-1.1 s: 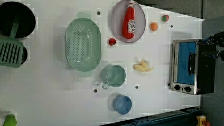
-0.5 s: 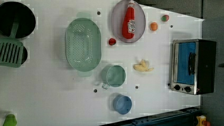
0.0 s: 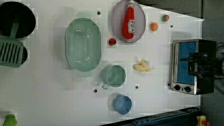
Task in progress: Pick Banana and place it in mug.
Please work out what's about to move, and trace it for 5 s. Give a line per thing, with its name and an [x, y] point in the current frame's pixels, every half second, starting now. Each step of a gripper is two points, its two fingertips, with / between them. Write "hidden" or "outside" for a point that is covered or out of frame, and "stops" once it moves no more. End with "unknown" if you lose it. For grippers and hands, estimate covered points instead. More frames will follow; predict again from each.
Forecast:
peeled toy banana: [143, 66] [143, 66] [143, 66] [143, 67] [147, 70] [154, 70] [161, 71] [144, 73] [120, 76] [115, 77] [113, 78]
black robot gripper: [180, 60]/[188, 73] [153, 63]/[163, 72] [138, 66]/[147, 73] [138, 67]/[143, 70] [143, 69]/[147, 72] [150, 70]/[154, 73] [157, 71]/[161, 73] [141, 73]/[146, 76] [118, 75]/[123, 79] [116, 71]/[124, 80] [133, 65]/[142, 79]

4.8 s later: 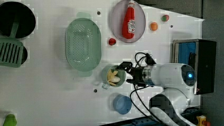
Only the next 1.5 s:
black robot gripper: [117, 68]/[126, 81] [157, 60]/[165, 76] [194, 58]/[201, 76] [212, 61]/[218, 78]

